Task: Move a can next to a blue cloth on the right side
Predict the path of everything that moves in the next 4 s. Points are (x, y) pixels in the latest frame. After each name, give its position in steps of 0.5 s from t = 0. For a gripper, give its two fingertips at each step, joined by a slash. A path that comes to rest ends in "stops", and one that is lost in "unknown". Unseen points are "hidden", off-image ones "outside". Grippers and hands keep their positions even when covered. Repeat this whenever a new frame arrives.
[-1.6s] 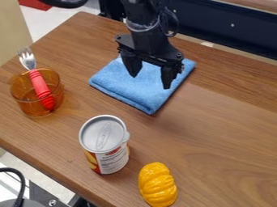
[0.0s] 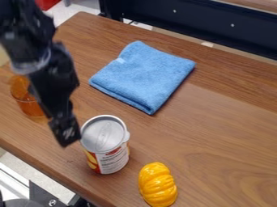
can with silver lid: (105, 144) (105, 144) (106, 143) (115, 135) (133, 129) (152, 124) (181, 116) (209, 107) (220, 104)
black robot gripper: (49, 118)/(64, 146) (55, 134)/(68, 163) (64, 141)/(76, 171) (79, 134)/(92, 161) (98, 128)/(113, 153) (116, 122)/(134, 146) (146, 118)/(168, 139) (175, 109)/(200, 129) (187, 105)/(213, 125)

